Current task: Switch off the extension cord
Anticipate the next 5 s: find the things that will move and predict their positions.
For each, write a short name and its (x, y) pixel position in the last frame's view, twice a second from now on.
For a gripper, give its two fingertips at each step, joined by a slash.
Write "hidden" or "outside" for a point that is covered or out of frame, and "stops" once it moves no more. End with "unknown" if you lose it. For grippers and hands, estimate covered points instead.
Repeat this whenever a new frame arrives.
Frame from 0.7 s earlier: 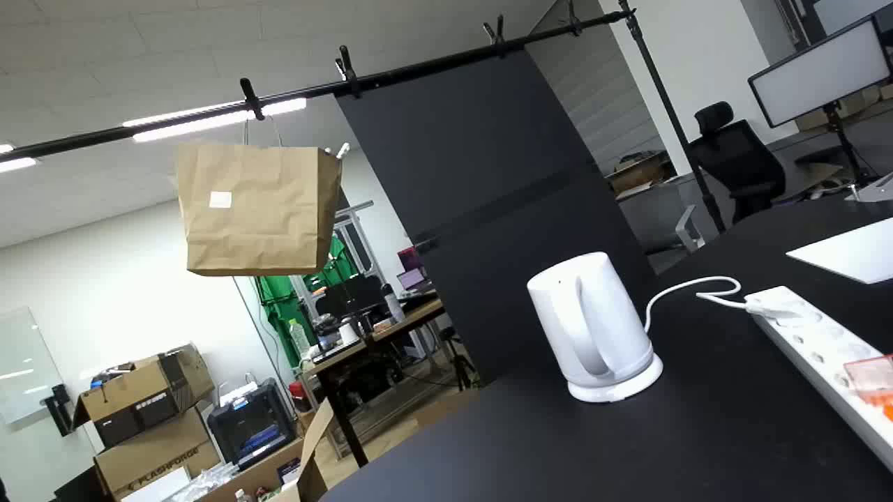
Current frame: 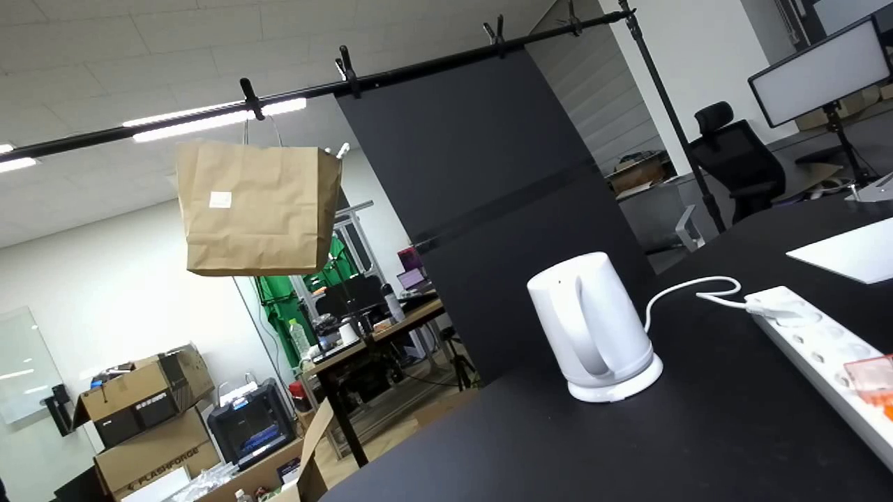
black robot gripper: outside outside (860, 119)/(841, 125) (855, 129)/(827, 132) (859, 209)/(821, 200) (871, 283)/(851, 274) (887, 333)/(881, 326) (892, 364)/(888, 357) (892, 383)/(886, 376) (892, 397)/(887, 390) (891, 412)/(885, 404)

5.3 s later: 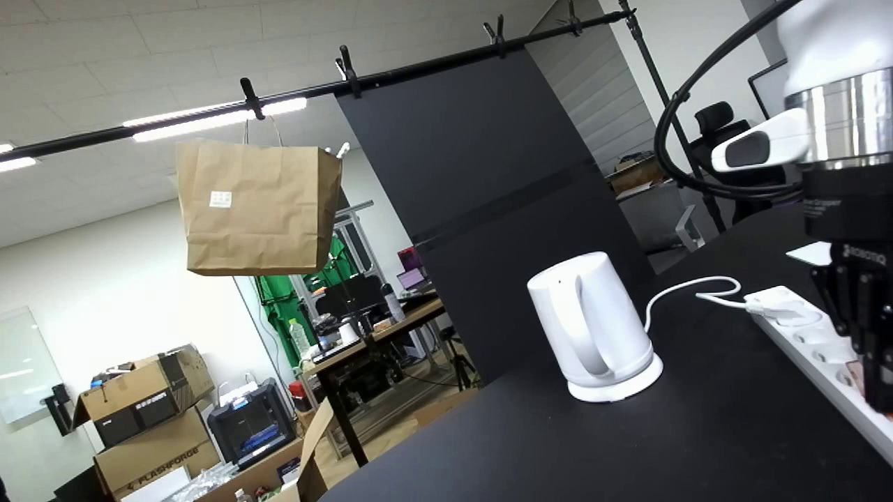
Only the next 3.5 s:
black robot gripper: (886, 411)/(879, 403) (884, 410)/(877, 401) (892, 406)/(892, 397) (892, 398)/(892, 390) (872, 393)/(866, 381) (829, 343)/(822, 333) (782, 287)/(775, 280) (738, 234)/(731, 230)

